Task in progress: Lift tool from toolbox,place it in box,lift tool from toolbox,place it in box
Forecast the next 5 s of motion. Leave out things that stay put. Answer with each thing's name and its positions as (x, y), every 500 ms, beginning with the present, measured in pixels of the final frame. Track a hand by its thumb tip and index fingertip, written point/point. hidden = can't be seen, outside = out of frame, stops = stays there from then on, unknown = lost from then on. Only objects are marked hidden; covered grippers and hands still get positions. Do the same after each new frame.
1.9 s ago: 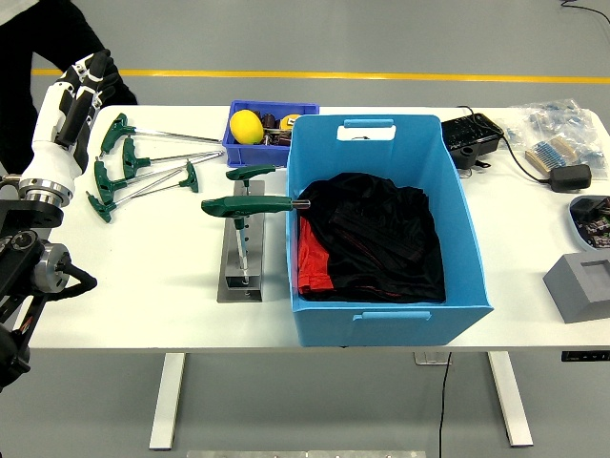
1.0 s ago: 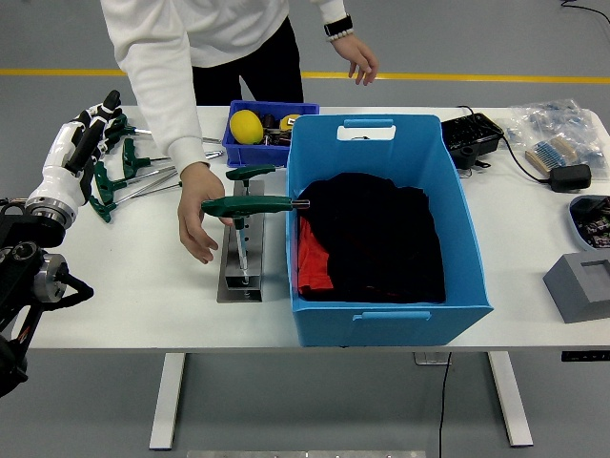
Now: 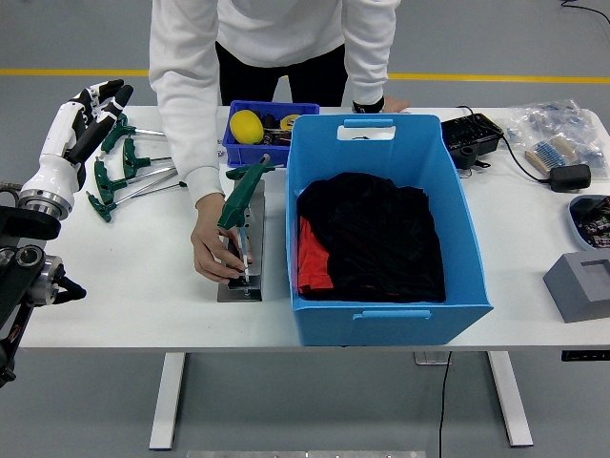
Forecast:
large green T-handle hex key: (242, 215) (229, 215) (227, 219) stops
white and black robot hand: (129, 88)/(122, 83) (163, 105)/(140, 77) (190, 136)/(165, 92) (213, 207)/(196, 137) (230, 242)/(217, 168) (249, 243)/(234, 182) (264, 237)/(235, 186) (270, 236)/(236, 188) (274, 238)/(239, 189) (274, 238)/(238, 192) (267, 240)/(232, 194)

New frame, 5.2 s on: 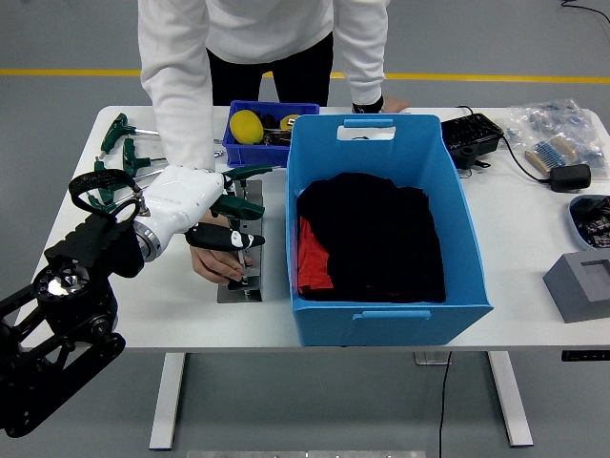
large green T-handle hex key: (229, 222) (229, 222) (229, 222) (231, 221) (236, 215) (242, 201) (245, 189) (252, 159) (250, 126) (330, 140) (392, 189)
small green T-handle hex key: (246, 186) (246, 186) (246, 186) (248, 186) (247, 185) (242, 183) (234, 178) (238, 177) (241, 177) (234, 179) (218, 183)
grey metal tool rack: (243, 242) (243, 242) (243, 242) (243, 242) (244, 243) (251, 249) (253, 251) (243, 241) (241, 238) (243, 241) (228, 246)
white and black robot hand: (264, 240)/(230, 195) (261, 239)/(227, 195) (263, 238)/(227, 195) (268, 234)/(228, 194) (271, 222)/(227, 184) (272, 205)/(230, 167) (273, 185)/(228, 150) (274, 159)/(233, 124) (274, 126)/(234, 89) (356, 144)/(323, 99) (412, 198)/(392, 150)
human hand on the left: (252, 262)/(243, 273) (252, 262)/(243, 273) (252, 262)/(243, 273) (253, 261)/(243, 272) (245, 241)/(234, 256) (229, 170)/(213, 186) (266, 196)/(241, 227) (261, 188)/(237, 212) (277, 161)/(256, 190) (271, 184)/(254, 200) (262, 201)/(245, 208)

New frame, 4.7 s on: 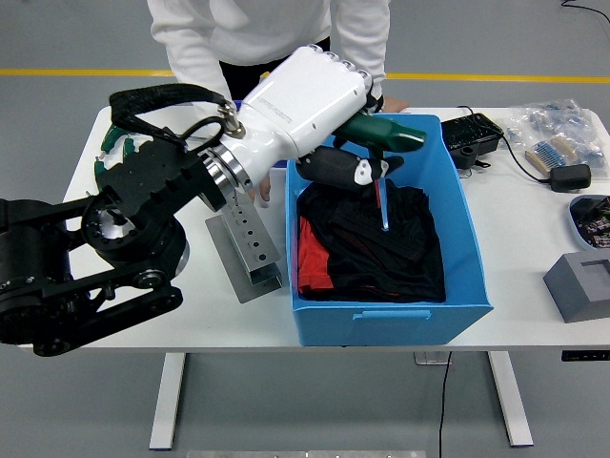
large green T-handle hex key: (376, 156) (403, 212) (425, 253) (434, 262) (437, 266) (435, 279) (404, 279) stops
small green T-handle hex key: (229, 179) (211, 186) (208, 193) (215, 198) (214, 195) (218, 192) stops
grey metal tool rack: (244, 243) (218, 247) (210, 252) (224, 253) (228, 250) stops
white and black robot hand: (402, 161)/(373, 112) (418, 223)/(405, 175) (437, 267)/(431, 223) (451, 275)/(445, 230) (444, 250)/(445, 205) (428, 210)/(431, 169) (415, 191)/(415, 145) (342, 156)/(333, 114) (292, 173)/(274, 134) (270, 195)/(248, 157) (259, 208)/(238, 171)
human hand on the left: (267, 201)/(251, 204) (259, 201)/(241, 211) (253, 205)/(236, 214) (252, 212)/(238, 214) (254, 216)/(241, 214) (259, 219)/(246, 216) stops

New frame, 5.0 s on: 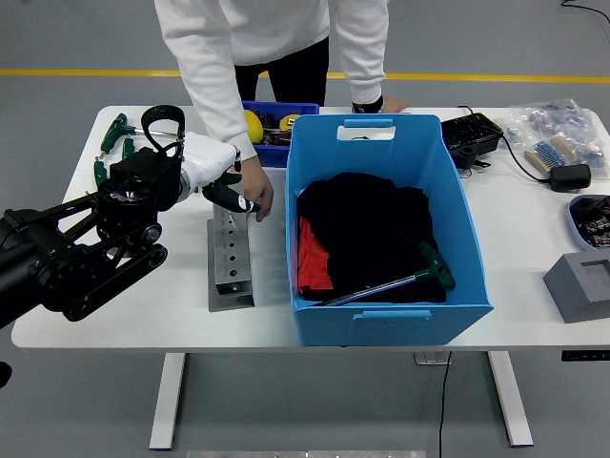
small green T-handle hex key: (220, 192) (221, 192) (222, 193) (224, 193) (225, 193) (227, 194) (228, 193) (232, 186) (236, 173) (243, 157) (259, 121)
white and black robot hand: (259, 208)/(238, 171) (256, 218)/(235, 182) (258, 225)/(234, 194) (259, 224)/(234, 195) (261, 224)/(235, 194) (263, 220)/(237, 191) (261, 218)/(238, 185) (250, 210)/(243, 174) (258, 184)/(254, 151) (270, 165)/(259, 133) (288, 132)/(271, 97)
human hand on the left: (258, 220)/(246, 216) (259, 220)/(246, 216) (259, 220)/(246, 216) (259, 220)/(247, 216) (259, 220)/(248, 216) (260, 213)/(248, 211) (264, 199)/(249, 207) (266, 192)/(250, 208) (264, 191)/(251, 210) (271, 179)/(253, 201) (124, 89)/(112, 102)
human hand on the right: (374, 120)/(410, 107) (374, 120)/(410, 107) (374, 120)/(410, 107) (374, 120)/(410, 107) (374, 120)/(410, 107) (374, 120)/(410, 107) (374, 120)/(410, 107) (374, 120)/(410, 107) (374, 120)/(410, 107) (374, 120)/(410, 110) (358, 87)/(371, 89)

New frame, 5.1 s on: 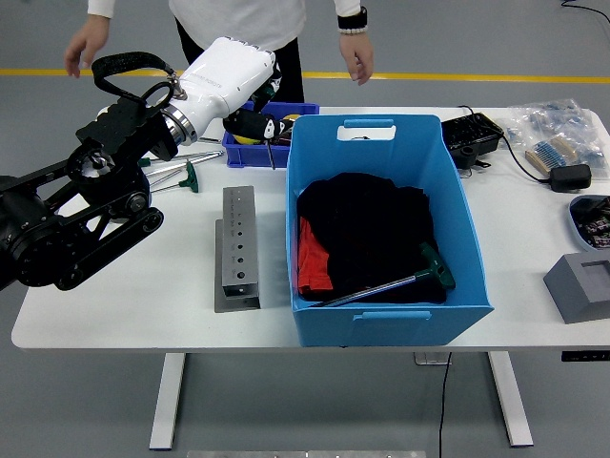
small green T-handle hex key: (263, 113) (338, 151) (356, 218) (375, 256) stops
white and black robot hand: (292, 124)/(274, 89) (368, 167)/(349, 130) (380, 234)/(374, 193) (385, 224)/(380, 173) (356, 176)/(342, 132) (261, 156)/(256, 152) (191, 167)/(200, 176) (182, 150)/(193, 157) (161, 143)/(185, 142) (146, 135)/(176, 134) (130, 126)/(161, 125)
human hand on the right: (354, 78)/(361, 84) (186, 35)/(197, 45) (70, 58)/(84, 69) outside outside outside outside outside outside outside outside

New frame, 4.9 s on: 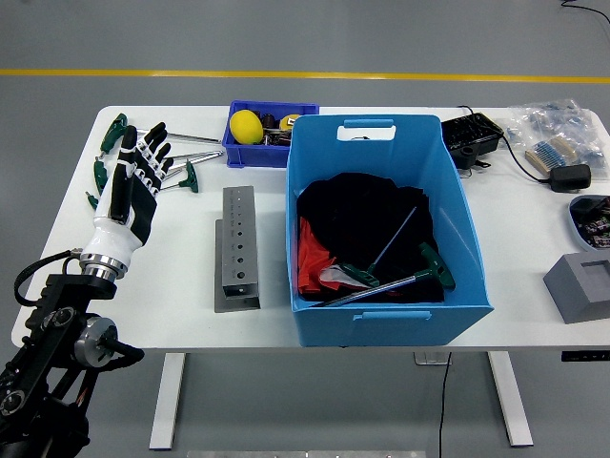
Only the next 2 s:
white and black robot hand: (132, 127)/(163, 125) (124, 124)/(153, 123) (119, 121)/(146, 122) (113, 119)/(141, 117) (117, 118)/(145, 116)

